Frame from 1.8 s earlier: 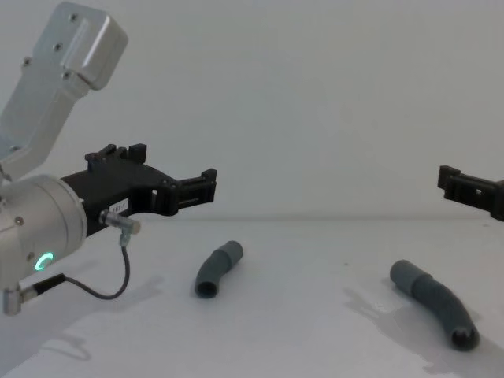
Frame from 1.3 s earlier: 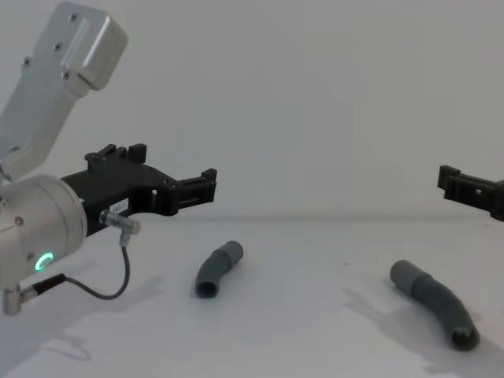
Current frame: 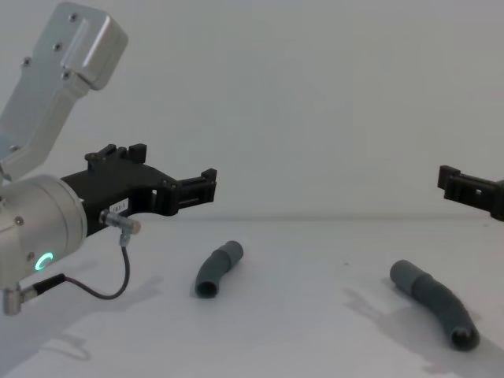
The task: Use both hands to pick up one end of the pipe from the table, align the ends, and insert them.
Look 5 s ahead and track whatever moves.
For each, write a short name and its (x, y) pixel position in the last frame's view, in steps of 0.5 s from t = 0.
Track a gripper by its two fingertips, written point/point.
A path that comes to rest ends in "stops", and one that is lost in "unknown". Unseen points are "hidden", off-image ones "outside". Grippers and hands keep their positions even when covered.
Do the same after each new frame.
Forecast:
left gripper: (212, 181)/(140, 152) (212, 181)/(140, 152) (211, 181)/(139, 153) (195, 178)/(124, 158) (202, 175)/(132, 160) (214, 189)/(145, 174) (227, 207)/(159, 191) (238, 225)/(171, 207) (244, 241)/(178, 221) (249, 256)/(184, 233) (251, 262)/(187, 239)

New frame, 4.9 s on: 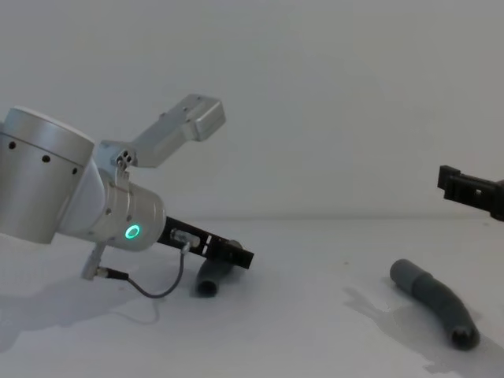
left gripper: (250, 261)/(187, 238) (253, 266)/(190, 244) (255, 271)/(193, 248) stops
right gripper: (443, 176)/(502, 161) (443, 176)/(502, 161) (443, 176)/(502, 161) (443, 179)/(502, 165) (442, 183)/(502, 170) (441, 187)/(502, 175) (439, 202)/(502, 195) (434, 226)/(500, 214) (420, 244)/(486, 229) (407, 262)/(473, 247) (394, 280)/(460, 269)

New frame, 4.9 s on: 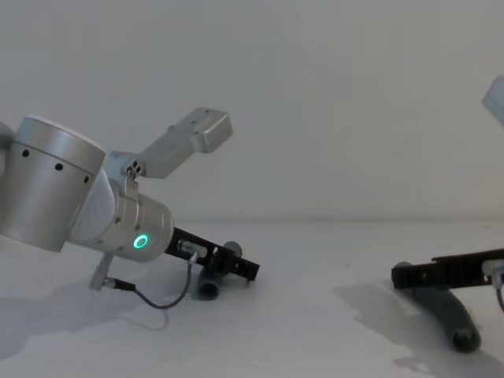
left gripper: (257, 272)/(194, 250) (257, 272)/(194, 250) (257, 272)/(194, 250) (257, 272)/(194, 250) (257, 272)/(194, 250) (257, 272)/(194, 250) (257, 272)/(194, 250) (254, 272)/(197, 251) (252, 271)/(201, 253) (249, 270)/(205, 254) (247, 269)/(208, 255)
right gripper: (395, 278)/(461, 266) (390, 290)/(457, 278) (392, 295)/(459, 284) (392, 297)/(459, 287) (396, 297)/(456, 288) (410, 295)/(442, 289) stops

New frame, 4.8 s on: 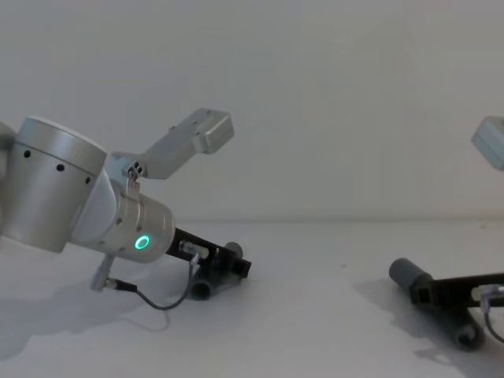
gray hose with white connector: (217, 269) (217, 269) (218, 269) (221, 266) (231, 247) (242, 229) (251, 218) (261, 213) (270, 208) stops
gray corrugated hose: (438, 302) (438, 302) (438, 302) (439, 300) (443, 290) (448, 280) (452, 265) (457, 245) (461, 225) (454, 219) (446, 213)
left gripper: (248, 269)/(207, 254) (245, 268)/(210, 255) (242, 268)/(214, 257) (243, 263)/(219, 254) (255, 245)/(231, 234) (267, 227)/(243, 214) (276, 219)/(256, 203) (284, 219)/(271, 196) (292, 218)/(285, 190) (292, 222)/(286, 192) (291, 225)/(287, 193)
right gripper: (413, 294)/(438, 288) (414, 294)/(438, 288) (414, 294)/(438, 288) (415, 292)/(439, 286) (418, 284)/(443, 275) (422, 276)/(447, 264) (427, 264)/(450, 247) (434, 249)/(452, 227) (441, 234)/(454, 207) (434, 229)/(443, 200) (427, 223)/(431, 193)

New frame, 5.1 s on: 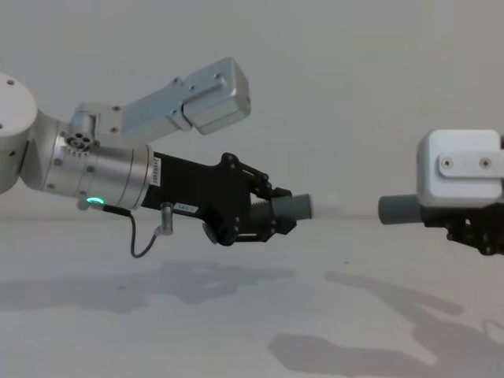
gray hose with white connector: (270, 212) (277, 211) (281, 211) stops
gray corrugated hose: (444, 212) (440, 216) (436, 213) (433, 200) (430, 187) (427, 195) (419, 193) (416, 202) (411, 201) (409, 196) (407, 196)
left gripper: (291, 226)/(287, 194) (298, 226)/(295, 192) (303, 226)/(300, 191) stops
right gripper: (425, 222)/(429, 191) (424, 230)/(423, 199) (422, 230)/(418, 198) (417, 217)/(413, 184) (412, 204)/(409, 171) (409, 212)/(406, 180) (402, 209)/(399, 176) (395, 217)/(392, 184) (388, 215)/(387, 182) (385, 210)/(383, 178) (383, 210)/(381, 179)

